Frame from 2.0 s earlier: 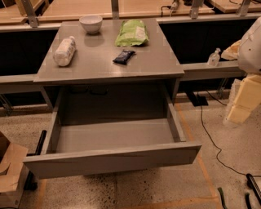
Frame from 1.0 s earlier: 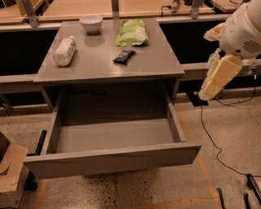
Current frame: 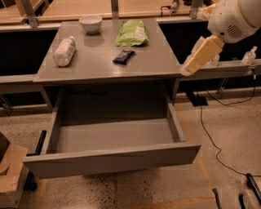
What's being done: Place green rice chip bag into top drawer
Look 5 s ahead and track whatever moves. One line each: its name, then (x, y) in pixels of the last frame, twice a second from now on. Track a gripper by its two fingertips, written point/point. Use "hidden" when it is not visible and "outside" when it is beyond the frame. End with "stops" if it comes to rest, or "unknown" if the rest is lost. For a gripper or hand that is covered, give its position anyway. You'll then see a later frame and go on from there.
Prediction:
robot gripper with yellow fingers: (184, 73)/(183, 69) (168, 62)/(166, 58) (158, 57)/(156, 53) (150, 54)/(150, 50) (139, 52)/(139, 48) (134, 50)/(135, 45) (132, 48)/(133, 43) (128, 46)/(130, 41) (124, 44)/(126, 39) (122, 43)/(124, 37) (122, 43)/(124, 37)

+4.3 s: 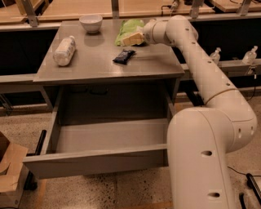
green rice chip bag: (132, 33) (132, 33) (132, 33) (131, 33) (129, 32) (129, 32) (134, 29) (141, 26) (143, 26) (144, 28) (146, 31)
robot gripper with yellow fingers: (122, 43)/(124, 38) (122, 43)/(124, 37) (122, 43)/(124, 36) (123, 42)/(125, 36) (125, 40)/(127, 35) (127, 38)/(129, 35) (134, 30)/(135, 27) (142, 19)/(143, 16) (144, 17)/(145, 13) (145, 17)/(146, 14) (148, 19)/(149, 16)

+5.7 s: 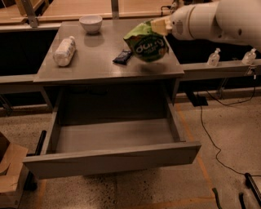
green rice chip bag: (147, 42) (144, 60) (142, 66) (141, 74) (142, 92) (138, 118) (134, 131) (131, 131) (128, 131) (127, 131) (126, 134)
robot gripper with yellow fingers: (150, 25)/(152, 22) (144, 50)/(146, 47) (141, 60)/(143, 57) (141, 68)/(142, 65) (142, 86)/(143, 82) (137, 107)/(139, 104) (133, 120)/(135, 117) (128, 120)/(130, 117) (118, 120)/(121, 116) (116, 122)/(119, 117) (112, 120)/(114, 116)

